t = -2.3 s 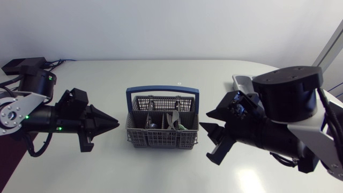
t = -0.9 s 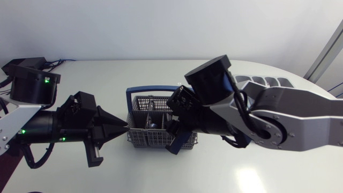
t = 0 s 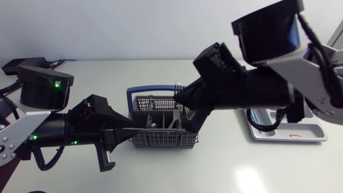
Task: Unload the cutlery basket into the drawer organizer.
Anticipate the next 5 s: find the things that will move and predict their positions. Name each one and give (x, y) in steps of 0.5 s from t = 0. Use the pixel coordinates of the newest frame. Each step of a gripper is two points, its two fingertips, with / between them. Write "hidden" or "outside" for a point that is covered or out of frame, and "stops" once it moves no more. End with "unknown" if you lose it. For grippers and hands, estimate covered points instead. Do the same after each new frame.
silver fork: (180, 106) (194, 98) (194, 108) (193, 108) (192, 110) (190, 108) (189, 105) (189, 102) (202, 99) (255, 85) (282, 80)
robot's left gripper: (138, 125)/(140, 133) (162, 118)/(166, 133) (183, 121)/(186, 137) (190, 131)/(191, 141) (189, 133)/(189, 133) (186, 128)/(186, 128) (187, 128)/(187, 128) (187, 128)/(187, 129) (176, 95)/(182, 114) (155, 85)/(165, 104) (155, 97)/(164, 120)
robot's right gripper: (173, 100)/(174, 99) (188, 92)/(189, 92) (190, 102)/(190, 102) (189, 102)/(190, 101) (187, 101)/(189, 97) (191, 120)/(200, 104) (179, 117)/(186, 105) (179, 113)/(180, 111) (189, 113)/(189, 113) (255, 88)/(255, 88) (284, 88)/(284, 88)

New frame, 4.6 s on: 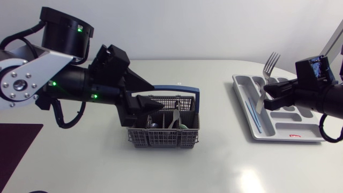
silver fork: (266, 83) (286, 79) (285, 83) (282, 87) (275, 92) (272, 94) (272, 94) (272, 94) hidden hidden hidden
robot's left gripper: (155, 88)/(165, 108) (155, 98)/(164, 121) (147, 102)/(154, 128) (146, 104)/(153, 130) (148, 106)/(155, 132) (155, 109)/(161, 138) (176, 117)/(177, 145) (180, 115)/(180, 141) (169, 121)/(169, 146) (163, 119)/(165, 143) (162, 118)/(164, 142)
robot's right gripper: (263, 89)/(263, 89) (285, 85)/(285, 85) (285, 87)/(285, 87) (284, 92)/(284, 92) (276, 96)/(278, 96) (275, 90)/(286, 90) (259, 100)/(274, 95) (221, 120)/(234, 108) (189, 122)/(200, 111) (182, 130)/(189, 122) (181, 129)/(185, 125)

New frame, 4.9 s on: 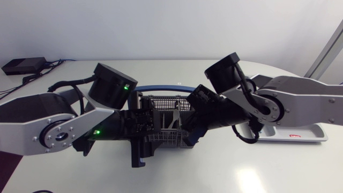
small green spoon: (182, 131) (182, 131) (187, 119) (221, 103) (275, 114) (280, 122) (286, 130) (290, 135) stops
robot's left gripper: (163, 118)/(164, 142) (161, 119)/(162, 144) (160, 120)/(162, 145) (161, 120)/(162, 145) (160, 120)/(162, 144) (160, 122)/(162, 146) (150, 113)/(155, 137) (131, 106)/(138, 128) (133, 110)/(143, 128) (136, 109)/(147, 123) (125, 107)/(137, 120)
robot's right gripper: (182, 129)/(186, 124) (181, 128)/(182, 127) (183, 114)/(183, 113) (221, 93)/(221, 93) (286, 108)/(286, 108) (307, 117)/(308, 117) (295, 126)/(297, 126) (286, 127)/(302, 124) (277, 121)/(295, 116) (251, 120)/(268, 111) (200, 118)/(215, 109)

